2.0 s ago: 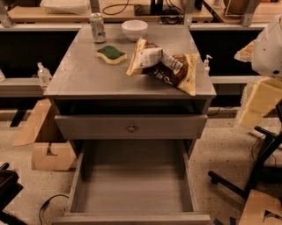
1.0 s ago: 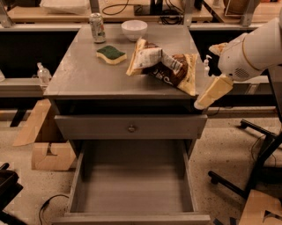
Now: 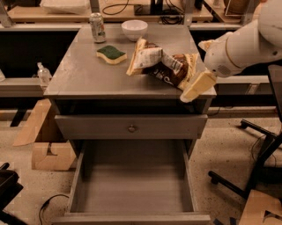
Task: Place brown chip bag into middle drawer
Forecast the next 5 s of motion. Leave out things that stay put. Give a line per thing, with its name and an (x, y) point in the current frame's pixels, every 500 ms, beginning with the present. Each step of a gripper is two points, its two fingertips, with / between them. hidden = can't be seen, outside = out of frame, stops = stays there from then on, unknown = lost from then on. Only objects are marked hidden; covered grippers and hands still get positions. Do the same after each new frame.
brown chip bag: (163, 66) (163, 66) (163, 66) (161, 67) (156, 67) (154, 66) (153, 65) (154, 65) (158, 65) (168, 66) (187, 73)
white gripper with yellow fingers: (184, 99)/(199, 44) (172, 92)/(187, 45) (161, 85)/(175, 47) (160, 83)/(171, 54) (160, 81)/(166, 65) (159, 79)/(162, 71) (158, 79)/(161, 73) (161, 79)/(163, 73) (168, 78)/(170, 72) (179, 81)/(181, 74) (199, 88)/(200, 81)

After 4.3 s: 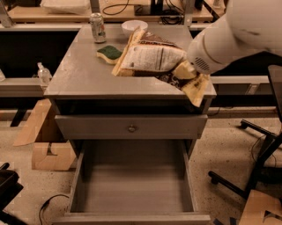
brown chip bag: (161, 64) (180, 71) (190, 79) (191, 95) (186, 121) (184, 146) (182, 171) (178, 174) (166, 180) (154, 182) (146, 180)
white gripper with yellow fingers: (172, 78)/(175, 72) (192, 85)/(194, 79) (201, 94)/(203, 88) (202, 110)/(203, 103) (195, 136)/(197, 130) (193, 158)/(195, 152) (191, 180)/(193, 174) (188, 183)/(189, 178) (175, 187)/(176, 182) (163, 187)/(164, 183) (154, 185)/(156, 181)

